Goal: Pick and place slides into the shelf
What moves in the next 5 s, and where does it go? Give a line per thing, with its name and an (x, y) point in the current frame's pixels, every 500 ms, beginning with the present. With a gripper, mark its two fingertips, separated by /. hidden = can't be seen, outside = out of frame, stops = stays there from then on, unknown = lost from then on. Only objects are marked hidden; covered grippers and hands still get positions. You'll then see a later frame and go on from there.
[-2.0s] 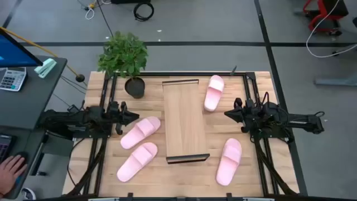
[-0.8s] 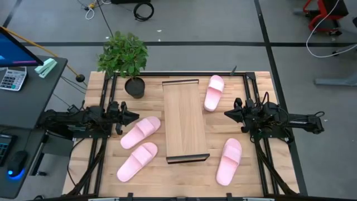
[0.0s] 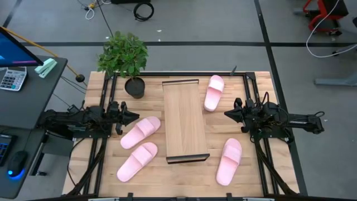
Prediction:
robot's left gripper: (139, 115)/(139, 117) (139, 115)/(139, 117) (139, 115)/(139, 117) (139, 115)/(139, 117) (139, 115)/(139, 117) (139, 115)/(139, 117) (139, 115)/(139, 117) (139, 115)/(139, 116) (132, 96)/(132, 96) (134, 98)/(134, 100) (142, 108)/(142, 109)
robot's right gripper: (224, 113)/(224, 113) (224, 113)/(224, 113) (224, 113)/(224, 113) (224, 113)/(224, 113) (224, 113)/(224, 113) (224, 113)/(224, 113) (224, 113)/(224, 113) (225, 104)/(225, 104) (232, 90)/(232, 89) (228, 86)/(229, 86) (228, 87)/(228, 87)

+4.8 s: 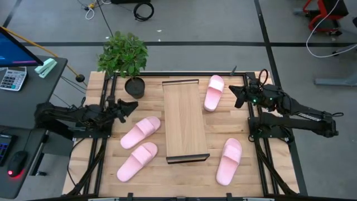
robot's left gripper: (138, 102)/(139, 105) (145, 115)/(146, 117) (147, 125)/(148, 126) stops
robot's right gripper: (228, 87)/(228, 86) (227, 91)/(227, 91) (230, 125)/(230, 124) (234, 135)/(234, 134) (234, 145)/(233, 142) (233, 149)/(233, 143) (232, 151)/(234, 145) (232, 158)/(233, 152) (232, 157)/(233, 151) (231, 159)/(232, 153) (231, 161)/(231, 157)

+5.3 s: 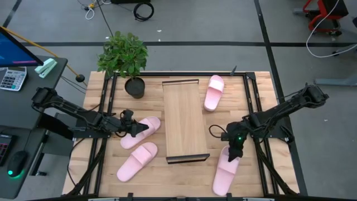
pink slide sandal: (226, 170) (228, 174) (228, 173) (232, 167) (237, 137) (233, 108) (218, 101) (206, 111) (198, 124) (194, 133) (194, 138)
robot's right gripper: (228, 162)/(229, 159) (232, 169)/(232, 165) (231, 167)/(231, 167) (239, 163)/(239, 163) (242, 133)/(242, 133) (239, 107)/(239, 107) (226, 96)/(226, 96) (205, 112)/(205, 112) (204, 125)/(204, 125) (206, 133)/(206, 133) (203, 139)/(203, 139)

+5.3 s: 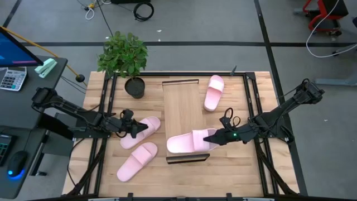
robot's right gripper: (203, 139)/(203, 139) (204, 141)/(204, 141) (204, 141)/(204, 141) (203, 139)/(203, 139) (202, 141)/(202, 141) (201, 143)/(201, 143) (201, 145)/(201, 145) (202, 146)/(202, 146) (202, 147)/(204, 147) (204, 146)/(206, 145) (216, 139)/(219, 139)

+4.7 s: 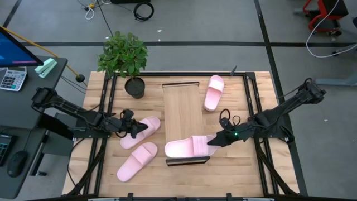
robot's left gripper: (147, 125)/(148, 127) (147, 125)/(148, 126) (147, 124)/(148, 125) (147, 122)/(148, 123) (147, 122)/(148, 123) (147, 122)/(148, 123) (144, 131)/(145, 131) (135, 132)/(135, 132) (135, 132)/(136, 131) (135, 131)/(137, 130) (138, 124)/(142, 122)
robot's right gripper: (207, 144)/(210, 143) (222, 133)/(226, 132) (223, 118)/(227, 116) (225, 102)/(230, 101) (222, 92)/(226, 91) (218, 94)/(223, 92) stops

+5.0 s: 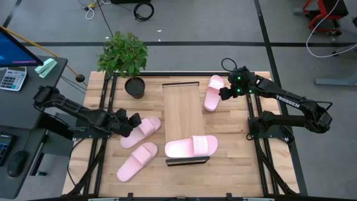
pink slide sandal: (141, 132) (141, 132) (141, 132) (141, 132) (141, 131) (140, 129) (139, 126) (133, 118) (140, 109) (158, 100) (175, 104)
robot's left gripper: (138, 124)/(142, 122) (137, 130)/(144, 127) (137, 131)/(144, 129) (138, 129)/(144, 126) (140, 125)/(145, 123) (141, 122)/(144, 120) (145, 119)/(145, 119) (140, 116)/(140, 116) (142, 97)/(142, 97) (163, 95)/(163, 95) (179, 98)/(180, 98)
robot's right gripper: (218, 94)/(223, 93) (218, 94)/(223, 93) (218, 94)/(223, 93) (218, 94)/(223, 93) (218, 94)/(223, 93) (218, 94)/(223, 93) (218, 94)/(223, 93) (219, 95)/(223, 93) (219, 94)/(223, 93) (218, 96)/(222, 94) (224, 103)/(226, 100)

